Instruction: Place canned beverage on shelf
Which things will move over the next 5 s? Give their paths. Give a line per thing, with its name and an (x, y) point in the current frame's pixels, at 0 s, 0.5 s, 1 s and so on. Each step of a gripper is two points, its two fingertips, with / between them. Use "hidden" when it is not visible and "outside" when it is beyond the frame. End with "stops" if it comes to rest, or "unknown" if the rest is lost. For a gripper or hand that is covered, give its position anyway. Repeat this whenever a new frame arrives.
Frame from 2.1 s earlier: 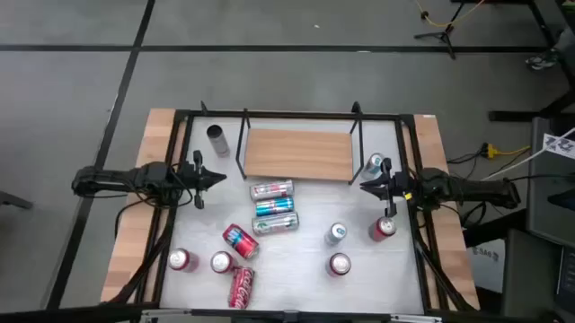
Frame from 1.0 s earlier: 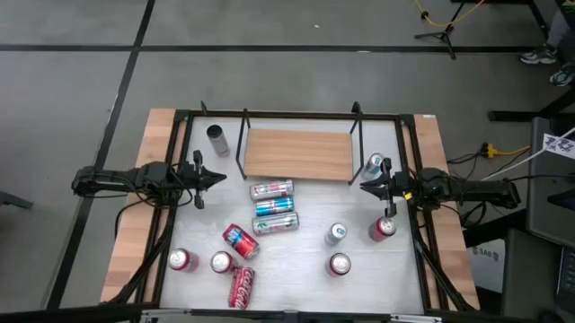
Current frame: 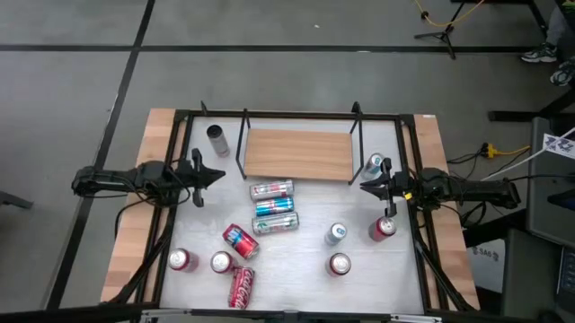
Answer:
robot's left gripper: (226, 173)/(226, 174) (226, 167)/(226, 177) (224, 164)/(225, 175) (228, 161)/(228, 172) (245, 164)/(243, 176) (260, 173)/(260, 186) (257, 193)/(255, 207) (257, 189)/(257, 203) (253, 170)/(260, 188) (253, 192)/(253, 212) (240, 218)/(236, 237)

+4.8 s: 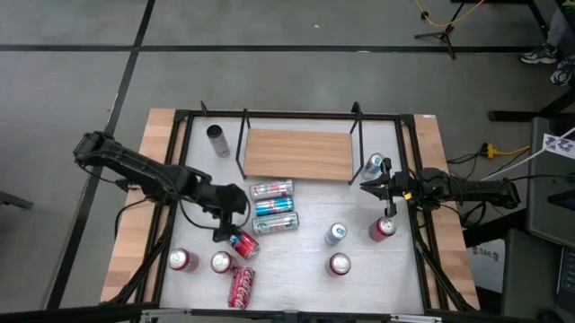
robot's left gripper: (244, 215)/(242, 235) (238, 221)/(232, 241) (237, 225)/(228, 244) (236, 227)/(227, 245) (236, 229)/(228, 247) (243, 228)/(235, 247) (243, 225)/(236, 244) (244, 225)/(234, 244) (241, 225)/(232, 244) (240, 226)/(233, 241) (240, 222)/(233, 238)

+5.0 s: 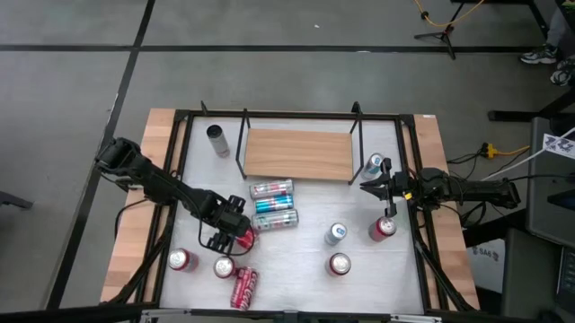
red soda can with blue patch: (243, 235) (241, 230) (229, 218) hidden hidden hidden hidden hidden hidden (218, 180) (219, 180)
robot's left gripper: (240, 222)/(233, 238) (238, 215)/(231, 232) (222, 199)/(215, 215) (212, 179)/(204, 195) (212, 172)/(202, 186) (213, 170)/(202, 183) (212, 168)/(203, 182) (213, 164)/(204, 178) (214, 168)/(204, 182) stops

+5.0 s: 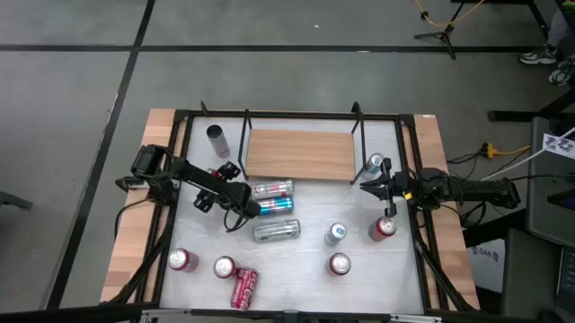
red soda can with blue patch: (219, 180) (220, 179) (224, 178) (233, 176) (243, 174) (249, 173) (249, 163) (250, 162) (252, 164) (253, 163) (256, 159)
robot's left gripper: (216, 171)/(204, 186) (219, 168)/(207, 180) (226, 168)/(212, 178) (240, 169)/(225, 173) (251, 170)/(236, 169) (256, 170)/(242, 166) (255, 159)/(241, 157) (256, 158)/(241, 156) (259, 161)/(244, 158) (261, 159)/(245, 158) (265, 156)/(249, 155)

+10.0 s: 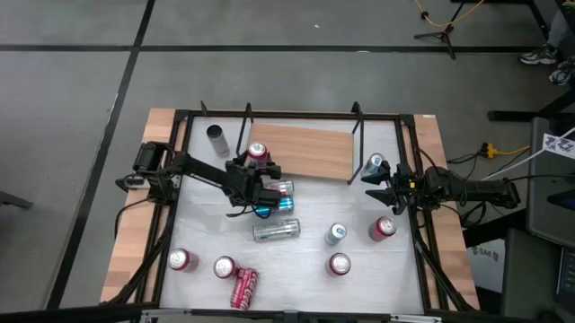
robot's left gripper: (269, 153)/(249, 151) (271, 154)/(250, 152) (272, 158)/(251, 156) (265, 159)/(244, 158) (262, 162)/(245, 165) (260, 162)/(251, 168) (254, 155)/(254, 166) (247, 155)/(259, 174) (258, 174)/(259, 194) (254, 177)/(267, 202) (251, 212)/(257, 241)

